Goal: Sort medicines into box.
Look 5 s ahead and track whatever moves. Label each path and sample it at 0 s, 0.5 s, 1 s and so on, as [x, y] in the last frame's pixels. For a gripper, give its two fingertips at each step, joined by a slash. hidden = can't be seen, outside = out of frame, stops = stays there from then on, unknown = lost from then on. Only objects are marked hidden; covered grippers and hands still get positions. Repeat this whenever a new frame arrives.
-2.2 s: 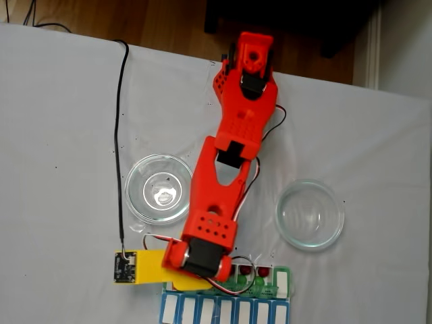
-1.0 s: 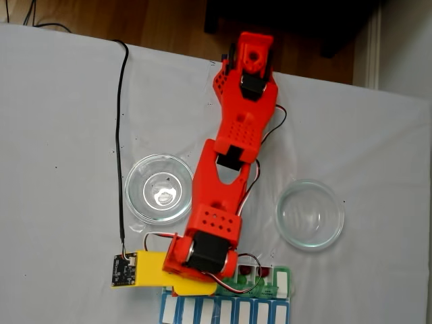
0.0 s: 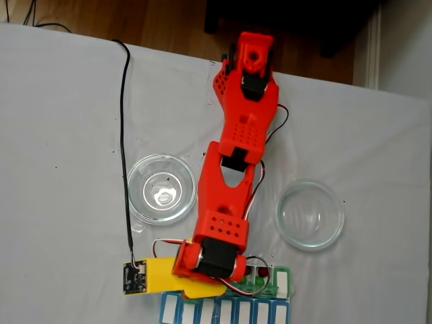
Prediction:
red and yellow gripper: [198, 280]/[198, 270] [185, 270]/[184, 261] [215, 243]/[213, 235] [244, 207]/[241, 202] [244, 192]/[240, 188] [245, 168]/[241, 163] [244, 164]/[241, 159] [243, 166]/[240, 161] stops

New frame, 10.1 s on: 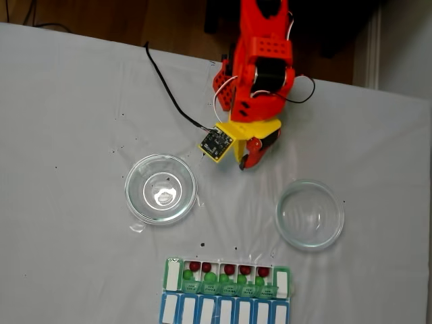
green MON lid: [267, 292] [267, 292] [267, 292] [267, 292] [267, 292] hidden hidden hidden hidden hidden [263, 283]
red and yellow gripper: [242, 169]/[239, 163] [242, 169]/[239, 163] [240, 168]/[238, 163] [248, 183]/[246, 180] [275, 273]/[274, 269] [280, 308]/[279, 304] [273, 302]/[273, 298] [263, 291]/[263, 286] [253, 280]/[252, 275] [250, 277]/[250, 273] [249, 275]/[248, 270]

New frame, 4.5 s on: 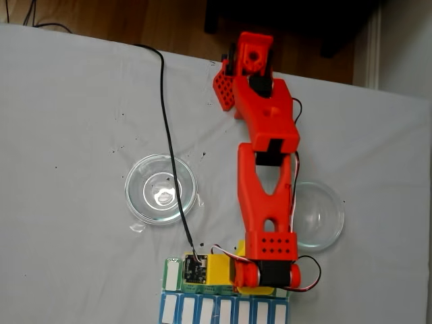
green TUE lid: hidden [245, 290] [248, 287] [247, 289] [247, 289] hidden [247, 289] [247, 289] [247, 289] [246, 285] [246, 279]
red and yellow gripper: [250, 277]/[250, 273] [249, 275]/[248, 270] [250, 269]/[249, 264] [252, 264]/[251, 259] [250, 268]/[250, 263] [240, 289]/[240, 285] [259, 285]/[259, 281] [259, 294]/[259, 290] [254, 304]/[253, 299] [248, 284]/[247, 279] [246, 274]/[245, 269]

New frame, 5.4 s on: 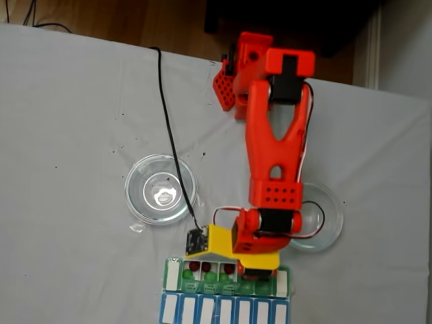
green WED lid: [229, 288] [229, 288] [229, 288] [227, 280] [227, 277] [227, 277] [227, 277] [227, 277] hidden [227, 277] [227, 277]
green THU lid: [210, 287] [210, 287] [210, 287] [210, 287] [210, 287] [210, 287] [210, 287] [209, 281] hidden [209, 277] [209, 277]
red and yellow gripper: [246, 273]/[245, 269] [242, 295]/[242, 290] [229, 295]/[229, 290] [227, 281]/[227, 277] [225, 275]/[225, 270] [225, 294]/[225, 290] [213, 300]/[213, 295] [209, 288]/[209, 283] [212, 299]/[212, 294] [215, 294]/[215, 289] [215, 286]/[215, 281]

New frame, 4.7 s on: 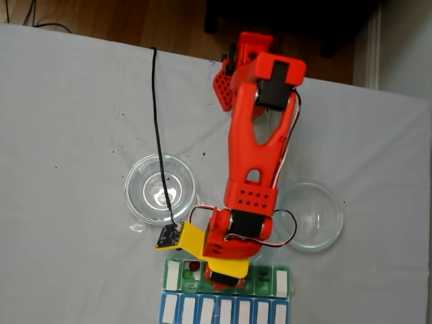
green FRI lid: [191, 286] [191, 286] [191, 286] [191, 285] [191, 283] [191, 285] [191, 286] [191, 281] [191, 276] stops
red and yellow gripper: [216, 288]/[216, 283] [215, 283]/[215, 278] [211, 281]/[211, 277] [205, 285]/[205, 280] [206, 278]/[206, 274] [208, 270]/[208, 265] [188, 292]/[189, 288] [187, 288]/[188, 283] [191, 274]/[192, 269] [210, 226]/[209, 222] [232, 170]/[230, 166]

